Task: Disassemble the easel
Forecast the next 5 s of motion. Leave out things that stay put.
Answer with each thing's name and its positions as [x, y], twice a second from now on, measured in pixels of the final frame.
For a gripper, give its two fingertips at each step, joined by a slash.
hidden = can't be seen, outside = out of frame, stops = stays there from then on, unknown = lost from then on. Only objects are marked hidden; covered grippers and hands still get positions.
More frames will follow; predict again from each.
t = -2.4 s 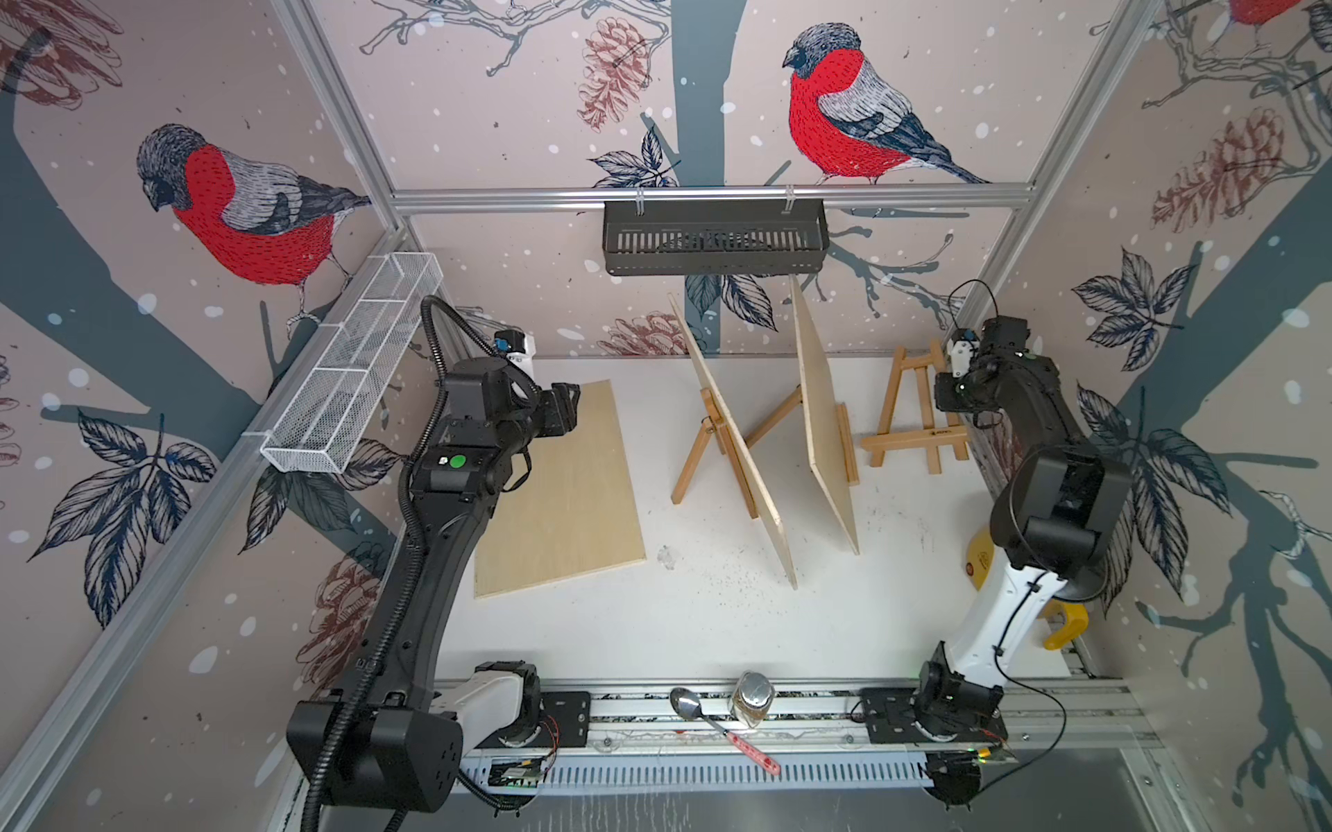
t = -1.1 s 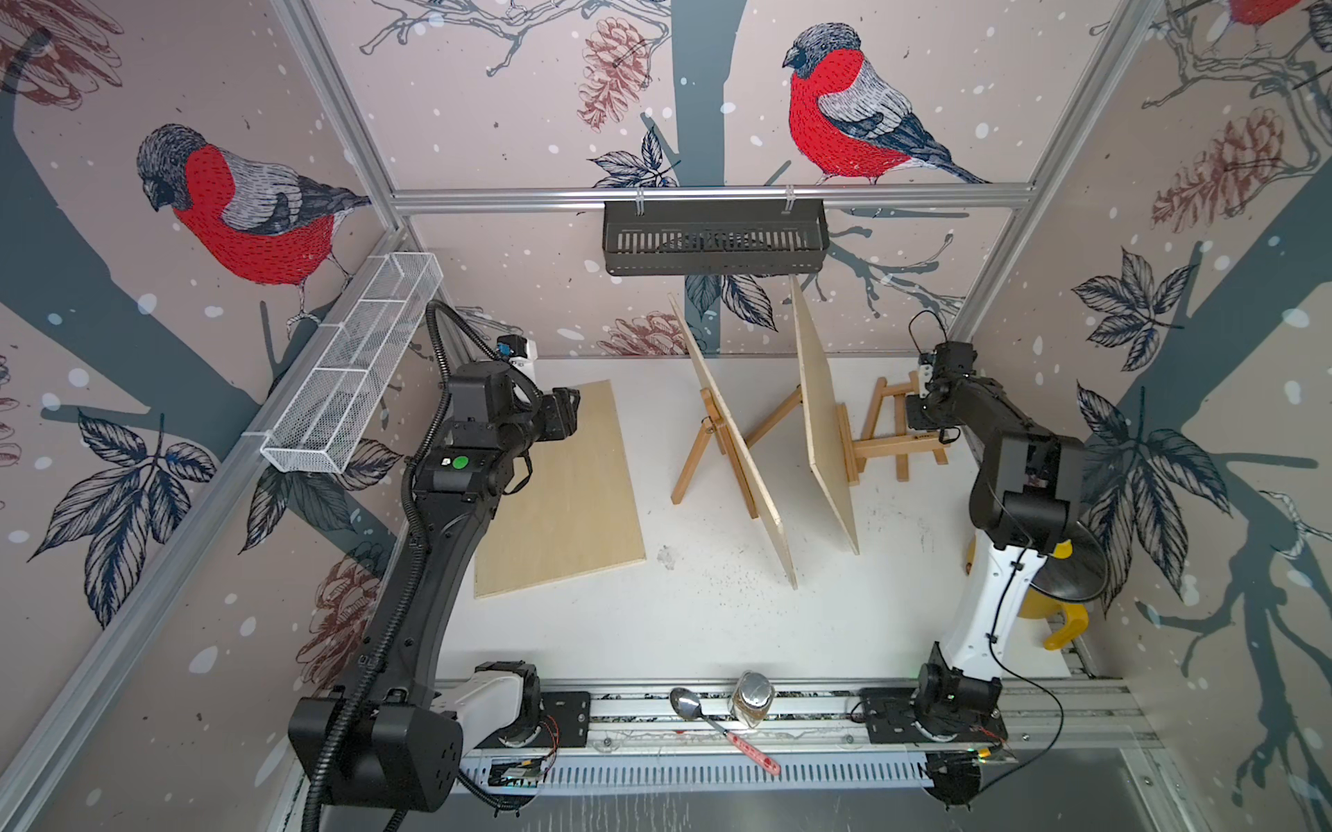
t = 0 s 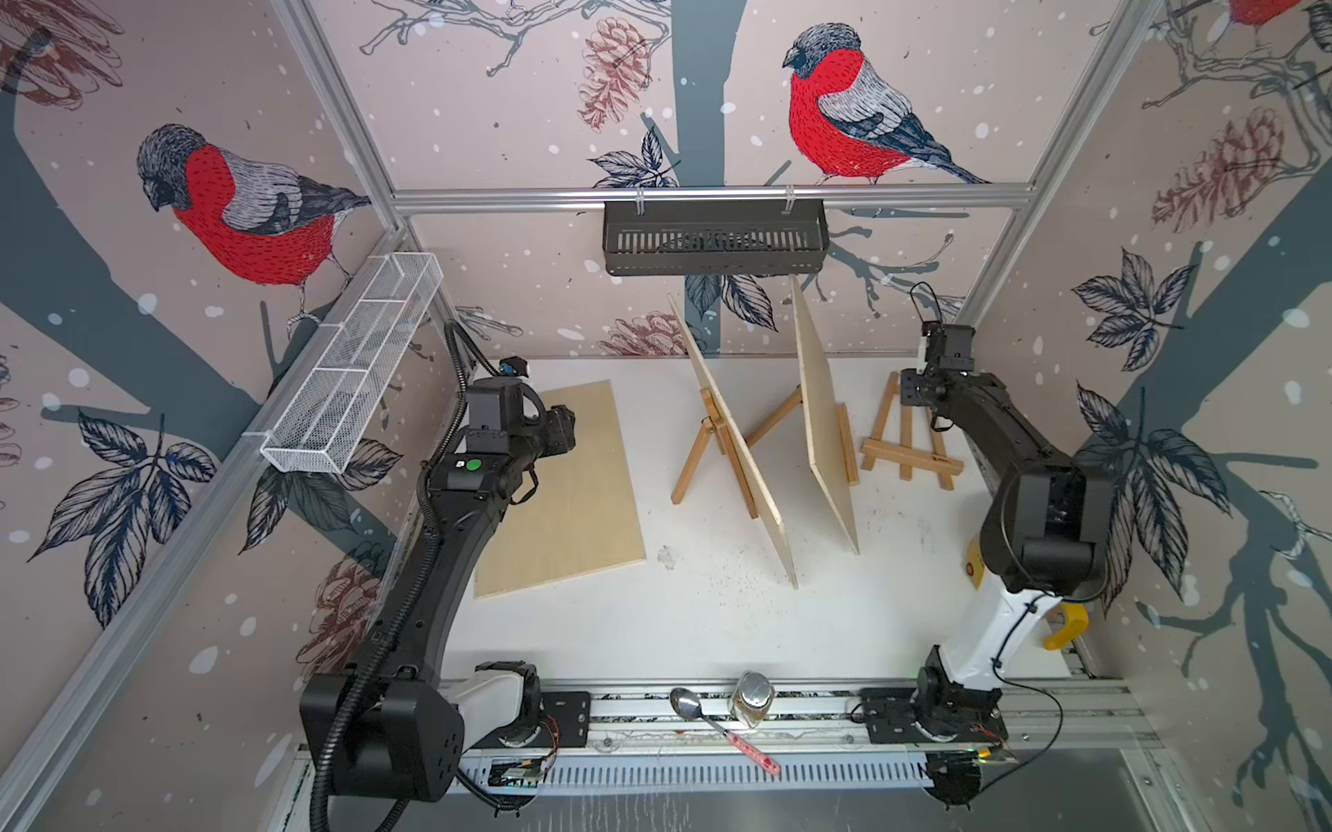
robot's left gripper: [542, 421]/[572, 416] [514, 441]/[538, 432] [475, 430]/[490, 426] [466, 424]/[479, 418] [470, 425]/[482, 419] [482, 415]/[492, 408] [489, 410]/[499, 403] [495, 408]/[504, 401] [497, 406]/[505, 399] [494, 387]/[504, 379] [581, 331]/[596, 326]
robot's right gripper: [913, 387]/[937, 387] [866, 387]/[892, 387] [867, 391]/[885, 389] [862, 397]/[879, 395] [855, 402]/[873, 400] [854, 402]/[873, 400] [854, 402]/[872, 401] [851, 403]/[869, 401] [848, 403]/[867, 401] [849, 401]/[874, 398] [856, 398]/[882, 395]

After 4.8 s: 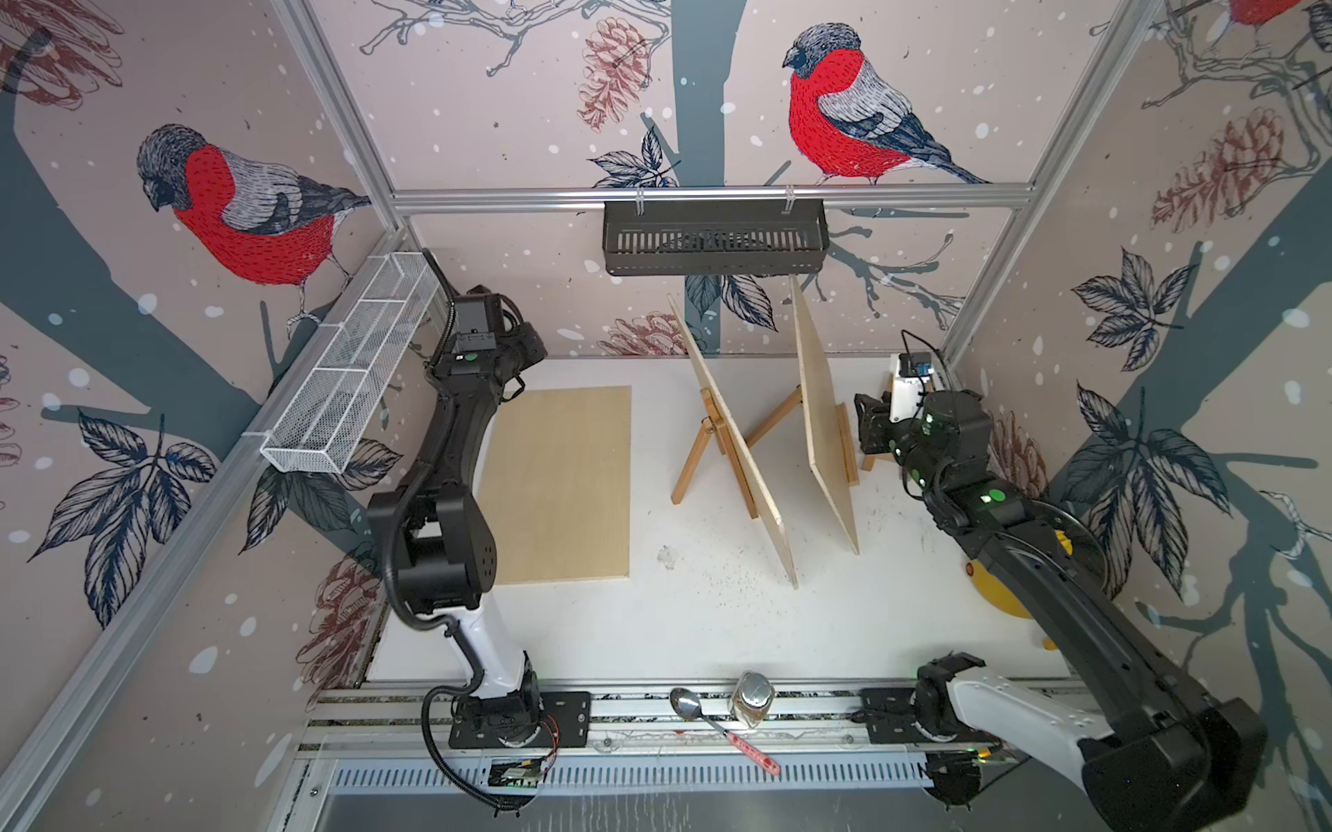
robot's left gripper: [525, 348]/[538, 341] [636, 343]/[658, 339] [665, 401]/[689, 400] [656, 490]/[679, 495] [676, 480]/[698, 485] [680, 470]/[698, 475] [679, 469]/[692, 472] [657, 482]/[670, 486] [635, 481]/[648, 484] [605, 435]/[634, 434] [609, 414]/[640, 409]
robot's right gripper: [857, 397]/[883, 396] [853, 403]/[879, 399] [833, 416]/[857, 408] [845, 422]/[871, 416] [846, 424]/[873, 418] [844, 421]/[872, 416] [846, 421]/[874, 416] [845, 420]/[873, 416] [847, 421]/[874, 416] [827, 433]/[848, 419] [738, 486]/[754, 474]

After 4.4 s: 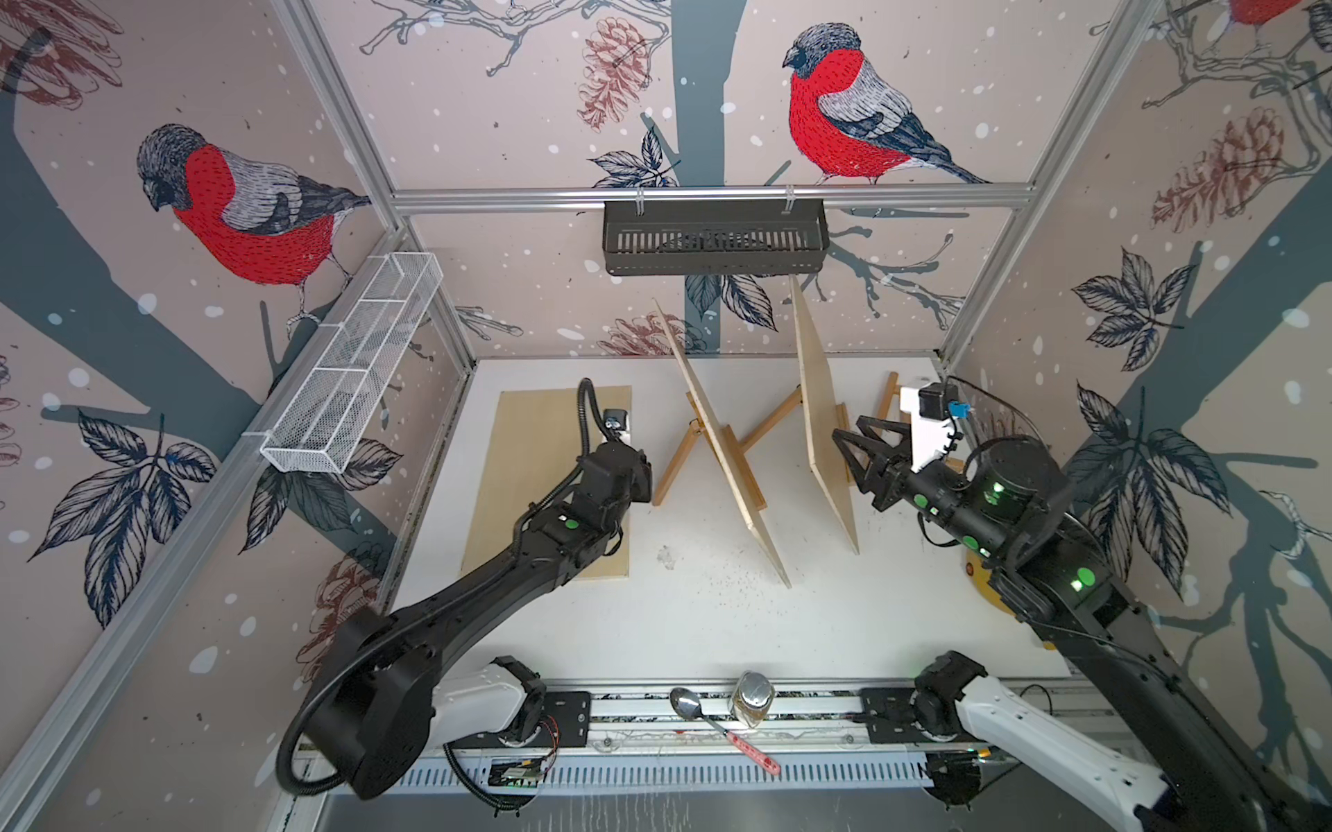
plywood board: [722, 447] [722, 447] [721, 447] [719, 447] [720, 449] [720, 449] [720, 449] [714, 453] [695, 443] [675, 422] [594, 447]
robot's left gripper: [622, 452]/[641, 453] [608, 403]/[640, 399] [613, 437]/[642, 432] [627, 394]/[662, 388] [663, 363]/[697, 358] [686, 376]/[717, 373] [690, 399]/[715, 396] [698, 394]/[702, 394] [692, 391]/[697, 391] [676, 370]/[680, 370] [561, 406]/[566, 406]
robot's right gripper: [836, 430]/[859, 419] [734, 484]/[748, 470] [746, 500]/[764, 493] [729, 502]/[751, 492] [784, 452]/[816, 440] [815, 429]/[848, 420] [816, 424]/[846, 416] [817, 424]/[846, 416] [815, 424]/[843, 415] [827, 420]/[855, 410] [848, 418]/[876, 408]

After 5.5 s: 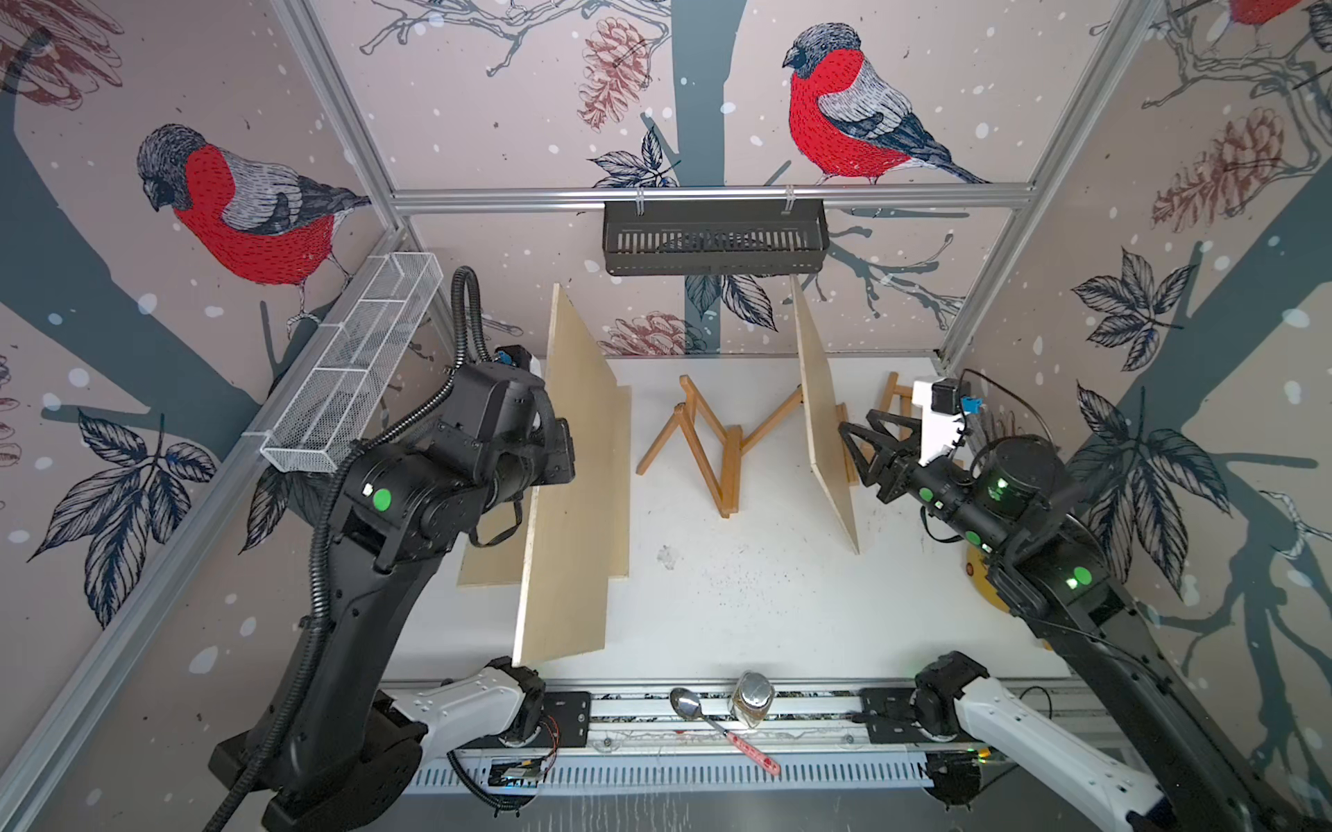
plywood board: [568, 474] [572, 449] [574, 476] [585, 476] [587, 473] [593, 474] [595, 477] stops
robot's left gripper: [555, 436]/[560, 436] [555, 401]/[558, 400] [552, 424]/[555, 422] [552, 432]/[554, 430] [546, 438]/[550, 435] [554, 446]/[556, 442] [550, 452]/[555, 447] [499, 480]/[518, 471] [482, 464]/[495, 459] [549, 450]/[560, 447] [630, 448]/[642, 447]
robot's right gripper: [842, 424]/[869, 414] [849, 427]/[877, 414] [846, 425]/[874, 414] [845, 425]/[874, 413] [843, 425]/[872, 413] [835, 427]/[864, 414] [835, 424]/[864, 411] [832, 425]/[862, 412] [837, 422]/[870, 408] [851, 412]/[884, 399] [759, 441]/[795, 417]

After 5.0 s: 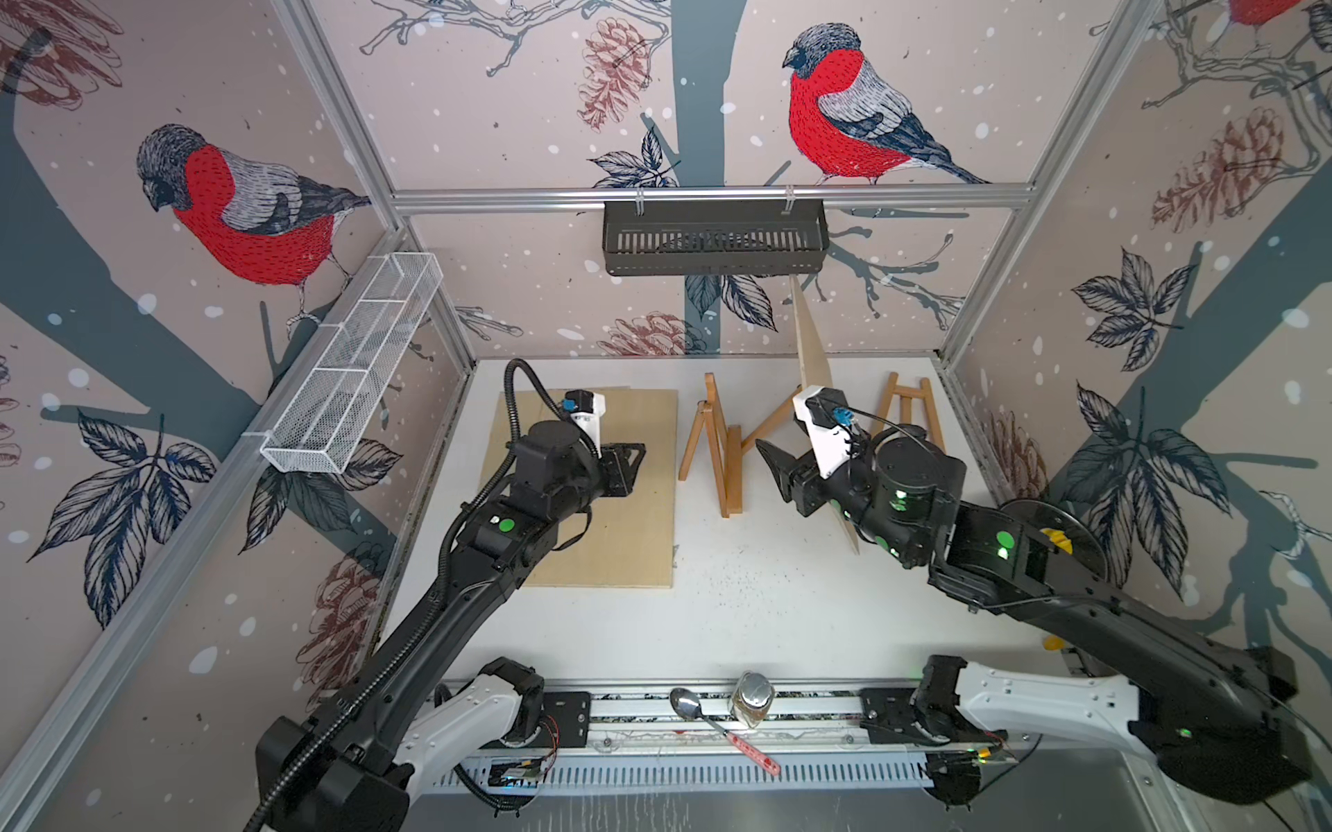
small wooden easel: [714, 445] [714, 445] [716, 442] [718, 439] [722, 437] [715, 421] [708, 443] [713, 451] [715, 447] [695, 445] [687, 426]
robot's left gripper: [630, 448]/[643, 447] [703, 465]/[716, 466] [707, 455]/[723, 455] [717, 443]/[729, 443] [713, 440]/[721, 440] [695, 411]/[703, 413] [676, 429]/[683, 432] [682, 434]/[689, 438] [681, 434]/[688, 438] [646, 418]/[669, 424] [630, 432]/[654, 433]
robot's right gripper: [759, 441]/[795, 417] [767, 424]/[808, 404] [779, 417]/[818, 398] [782, 414]/[820, 396] [775, 416]/[812, 397] [744, 433]/[777, 405] [738, 434]/[772, 404] [737, 438]/[770, 409] [745, 430]/[762, 416] [732, 430]/[742, 422] [728, 423]/[739, 418]

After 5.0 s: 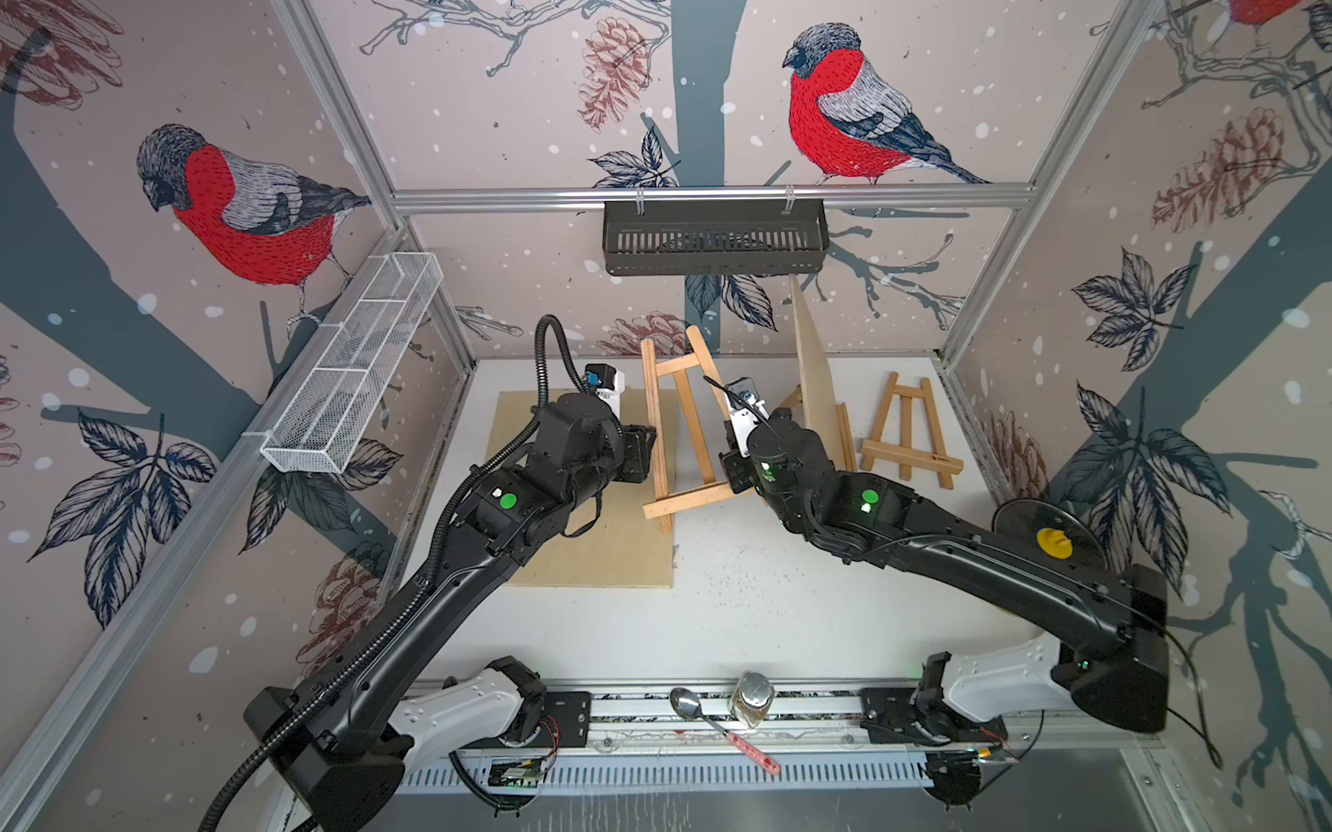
robot's left gripper: [629, 430]/[654, 431] [650, 442]/[670, 442] [659, 441]/[668, 441] [648, 423]/[657, 423] [668, 412]/[676, 412] [676, 406]/[684, 407] [674, 422]/[681, 423] stops
robot's right gripper: [728, 423]/[739, 418] [728, 418]/[739, 414] [727, 416]/[738, 412] [726, 405]/[770, 390] [786, 396]/[828, 378] [808, 395]/[850, 378] [807, 394]/[849, 379] [851, 379]/[896, 373] [907, 417]/[935, 425] [864, 463]/[886, 473] [850, 475]/[867, 483]

